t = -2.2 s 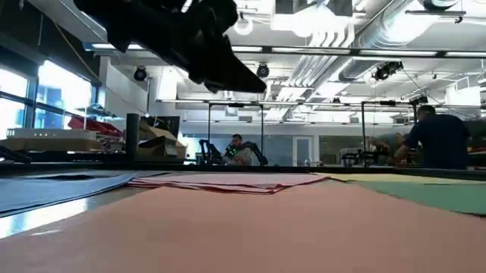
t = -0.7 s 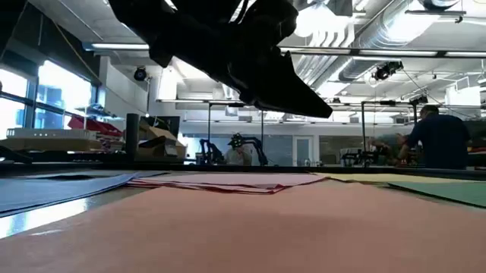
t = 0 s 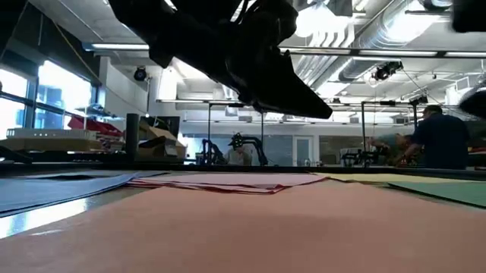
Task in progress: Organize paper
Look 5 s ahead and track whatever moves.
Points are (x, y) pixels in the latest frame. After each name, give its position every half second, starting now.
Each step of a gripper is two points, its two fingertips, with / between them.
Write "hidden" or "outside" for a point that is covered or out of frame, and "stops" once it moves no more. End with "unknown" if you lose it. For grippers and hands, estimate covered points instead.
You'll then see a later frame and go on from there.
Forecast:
red paper stack: (234, 182) (234, 182) (234, 182) (234, 182) (234, 182) (234, 182) (234, 182) (234, 182) (234, 182) (234, 182) (227, 172)
left gripper: (330, 117)/(332, 112) (327, 121)/(330, 115) (348, 143)/(351, 139) (369, 166)/(372, 162) (387, 184)/(390, 181) (395, 185)/(398, 181) (393, 157)/(397, 154) (270, 113)/(272, 110) (200, 145)/(205, 142) (181, 171)/(192, 171) (190, 168)/(201, 167)
right gripper: (459, 106)/(461, 102) outside outside outside outside outside outside (422, 143)/(427, 146) (335, 156)/(340, 158) (309, 176)/(324, 177) (297, 175)/(315, 181)

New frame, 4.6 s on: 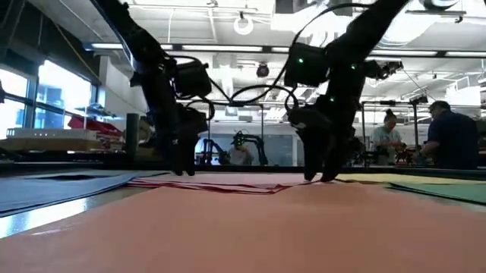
red paper stack: (234, 182) (225, 169) (231, 178) (230, 181) (233, 180) (238, 179) (240, 178) (243, 178) (245, 178) (248, 172) (254, 178)
left gripper: (179, 175)/(191, 175) (193, 166)/(204, 164) (186, 172)/(197, 170) (183, 175)/(193, 174) (180, 173)/(188, 172) (176, 171)/(181, 169) (157, 174)/(163, 172) (164, 179)/(168, 178) (158, 177)/(163, 177) (172, 181)/(176, 180) (172, 181)/(176, 180)
right gripper: (308, 180)/(325, 181) (294, 174)/(312, 181) (307, 172)/(321, 180) (300, 176)/(313, 181) (300, 174)/(313, 177) (305, 169)/(315, 173) (317, 176)/(324, 178) (319, 181)/(324, 182) (325, 181)/(330, 183) (317, 174)/(321, 175) (327, 182)/(333, 183)

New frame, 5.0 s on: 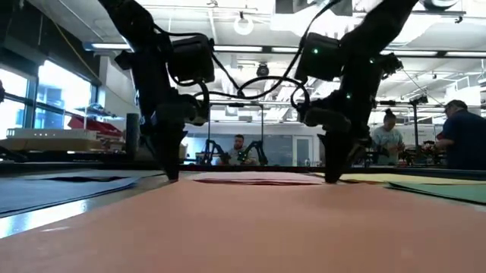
orange paper stack: (254, 229) (254, 229) (254, 229) (254, 229) (254, 229) (254, 229) (254, 229) (253, 230) (261, 230) (270, 229) (271, 229)
left gripper: (172, 181)/(176, 180) (177, 168)/(181, 166) (174, 180)/(178, 180) (174, 168)/(178, 167) (177, 177)/(182, 176) (175, 171)/(180, 170) (211, 151)/(214, 149) (216, 164)/(220, 162) (211, 172)/(215, 170) (211, 171)/(215, 169) (215, 171)/(220, 170)
right gripper: (327, 182)/(333, 183) (318, 165)/(323, 167) (325, 178)/(331, 179) (327, 169)/(332, 171) (320, 177)/(326, 178) (321, 169)/(326, 170) (299, 164)/(304, 167) (291, 177)/(296, 179) (289, 184)/(295, 186) stops

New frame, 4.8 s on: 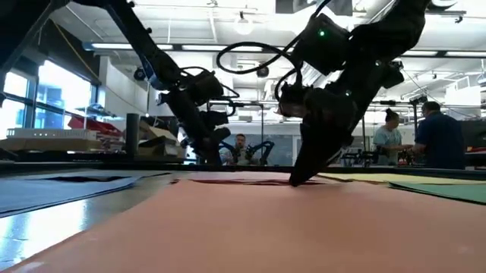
left gripper: (216, 171)/(220, 170) (214, 171)/(219, 170) (213, 171)/(217, 170) (206, 168)/(210, 167) (181, 159)/(185, 158) (176, 174)/(181, 173) (184, 175)/(188, 174) (174, 171)/(179, 170) (170, 178)/(175, 177) (172, 172)/(177, 171) (169, 183)/(174, 181)
right gripper: (290, 184)/(295, 186) (290, 183)/(295, 185) (290, 182)/(295, 185) (297, 179)/(302, 181) (324, 168)/(328, 170) (311, 172)/(316, 173) (308, 177)/(314, 178) (317, 178)/(322, 179) (321, 179)/(327, 180) (323, 176)/(328, 178) (329, 180)/(335, 183)

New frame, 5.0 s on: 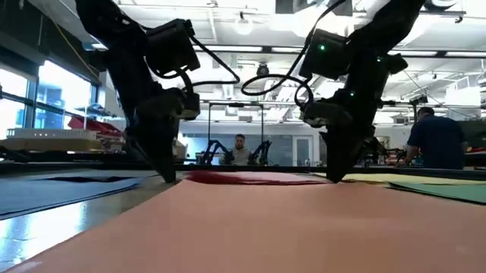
left gripper: (169, 183)/(174, 181) (188, 164)/(192, 163) (207, 146)/(211, 144) (214, 151)/(218, 149) (213, 172)/(218, 171) (212, 173)/(216, 171) outside outside outside outside outside
right gripper: (329, 180)/(335, 183) (313, 177)/(319, 180) (297, 173)/(303, 176) (288, 176)/(294, 179) (283, 183)/(289, 184) (284, 183)/(291, 184) (266, 149)/(271, 153) (247, 116)/(252, 121) (222, 97)/(226, 103) (168, 136)/(174, 143) (115, 175)/(123, 182)

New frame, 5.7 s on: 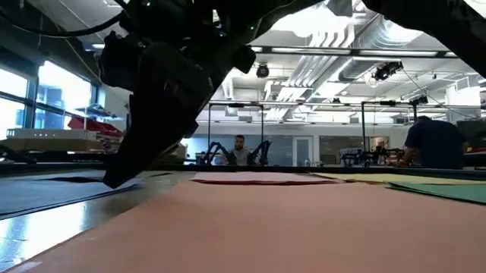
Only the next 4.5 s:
right gripper: (104, 182)/(112, 188) (133, 184)/(140, 189) (131, 187)/(138, 191) (127, 190)/(135, 194) (123, 193)/(132, 197) (134, 188)/(141, 191) (145, 181)/(151, 185) (149, 177)/(155, 180) (140, 177)/(148, 180) (135, 178)/(143, 181)

